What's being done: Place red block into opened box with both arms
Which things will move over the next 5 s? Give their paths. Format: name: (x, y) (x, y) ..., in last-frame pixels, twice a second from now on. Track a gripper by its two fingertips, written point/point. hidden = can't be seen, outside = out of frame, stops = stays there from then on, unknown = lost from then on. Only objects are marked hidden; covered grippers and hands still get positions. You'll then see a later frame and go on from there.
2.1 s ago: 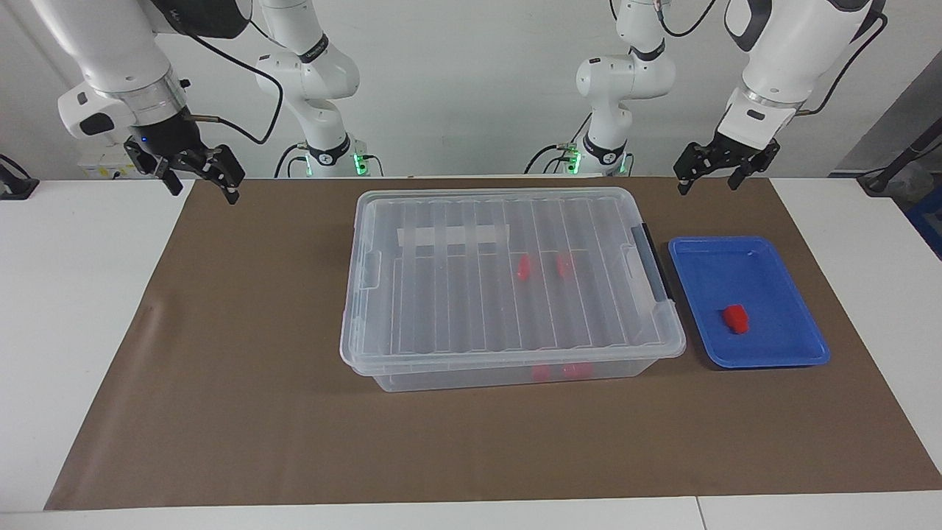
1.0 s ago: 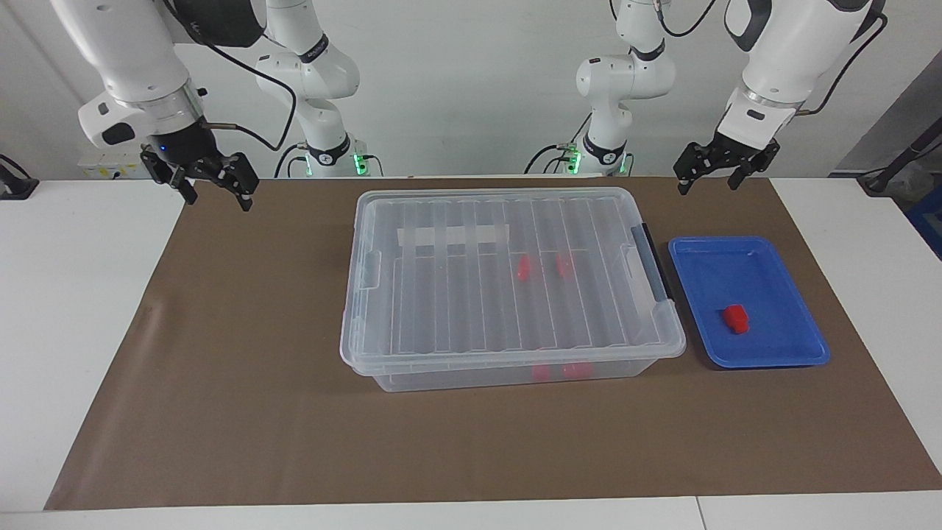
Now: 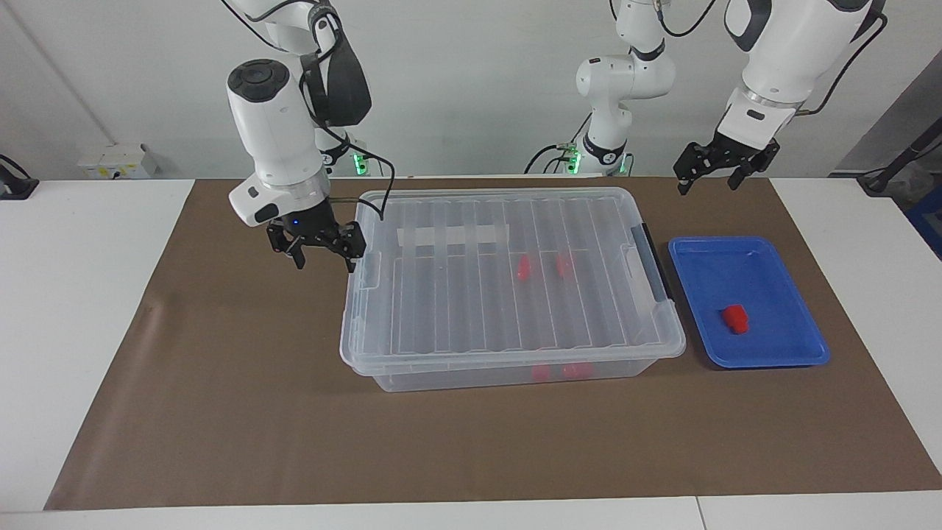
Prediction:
clear plastic lid: (503, 271) (503, 271) (503, 271) (486, 271) (435, 272) (407, 272) (388, 272) (382, 272) stops
robot's left gripper: (686, 190)/(732, 185) (686, 190)/(732, 185) (686, 190)/(732, 185) (686, 190)/(732, 185) (686, 190)/(732, 185) (686, 190)/(732, 185) (686, 190)/(732, 185) (712, 211)/(756, 203) (707, 252)/(748, 244) (719, 272)/(761, 269) (742, 281)/(784, 277)
robot's right gripper: (303, 265)/(350, 269) (323, 284)/(368, 286) (317, 284)/(361, 287) (294, 284)/(338, 286) (239, 286)/(286, 286) (213, 282)/(259, 284) (190, 279)/(237, 281) (184, 279)/(230, 281) (182, 277)/(229, 279) (211, 257)/(259, 261) (206, 219)/(257, 225)

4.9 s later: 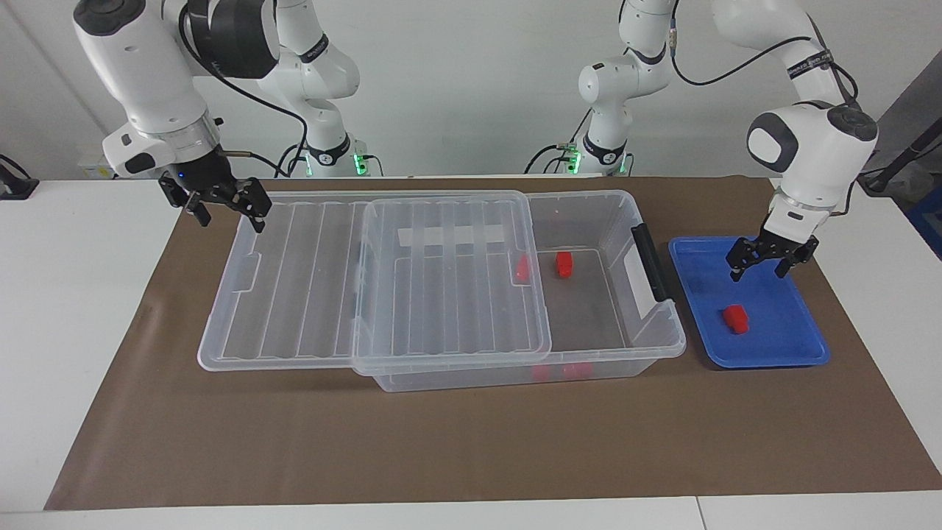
red block: (734, 318) (734, 318) (734, 318) (734, 318) (737, 319) (741, 319) (750, 309) (690, 291) (626, 289) (609, 295) (600, 305)
robot's left gripper: (739, 279)/(781, 275) (737, 302)/(777, 297) (729, 318)/(767, 313) (730, 318)/(767, 314) (728, 320)/(758, 316) (734, 321)/(748, 320) (750, 305)/(765, 303) (677, 289)/(692, 285) (616, 289)/(631, 285) (593, 298)/(607, 295) (591, 310)/(604, 306)
robot's right gripper: (208, 222)/(259, 228) (195, 203)/(248, 209) (199, 203)/(252, 210) stops

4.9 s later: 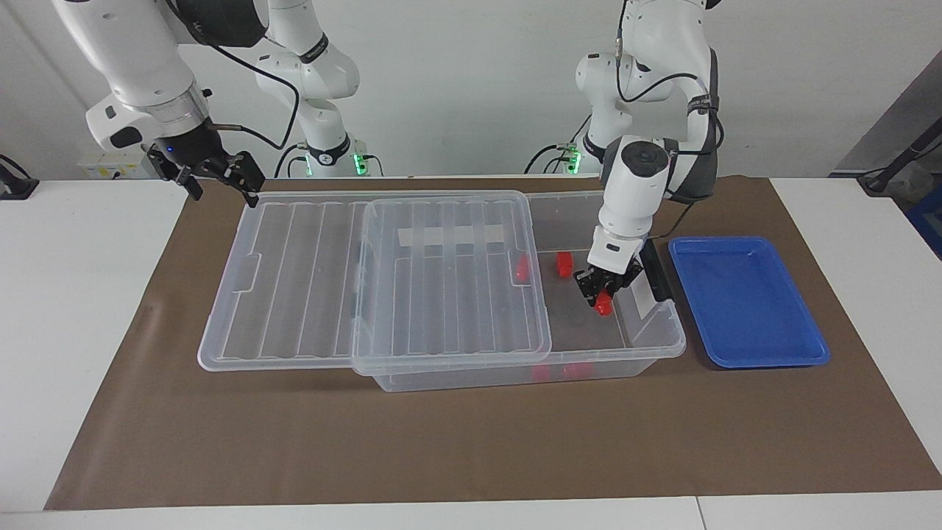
red block: (602, 302) (595, 314) (590, 322) stops
robot's left gripper: (593, 305)/(607, 301) (584, 320)/(597, 316) (582, 327)/(595, 323) (575, 328)/(608, 317) (576, 323)/(612, 312) (585, 306)/(623, 293) (611, 273)/(652, 258) (722, 252)/(769, 242) (724, 236)/(773, 233) (748, 235)/(796, 235) (727, 225)/(773, 225)
robot's right gripper: (200, 196)/(252, 203) (200, 196)/(252, 203) (198, 196)/(249, 203) (197, 196)/(248, 204) (199, 197)/(250, 204) (199, 197)/(250, 205) (199, 199)/(250, 207) (189, 213)/(234, 219) (192, 248)/(195, 249) (193, 273)/(194, 274) (207, 280)/(208, 280)

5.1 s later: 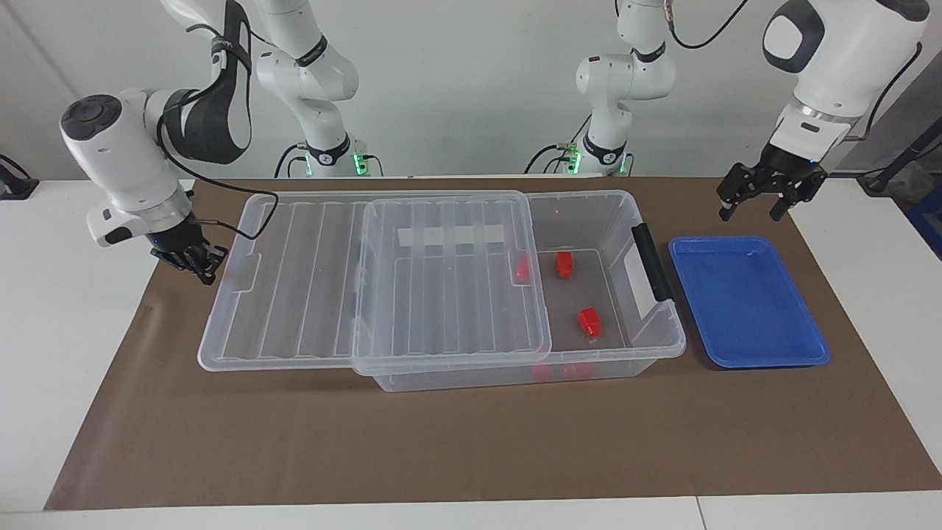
clear plastic lid: (380, 272) (388, 272) (421, 272) (459, 271) (484, 271) (493, 271) (502, 271) stops
robot's left gripper: (728, 217)/(775, 216) (717, 199)/(767, 199) (710, 197)/(761, 199) (706, 194)/(756, 196) (705, 193)/(756, 196) (710, 193)/(761, 195) (725, 193)/(775, 193) stops
robot's right gripper: (209, 280)/(209, 280) (229, 282)/(230, 282) (263, 277)/(264, 277) (305, 269)/(306, 269) (329, 265)/(330, 265) (339, 261)/(339, 261) (347, 258)/(348, 258) (346, 258)/(346, 258) (304, 253)/(308, 253) (221, 221)/(262, 225) (188, 197)/(242, 204)

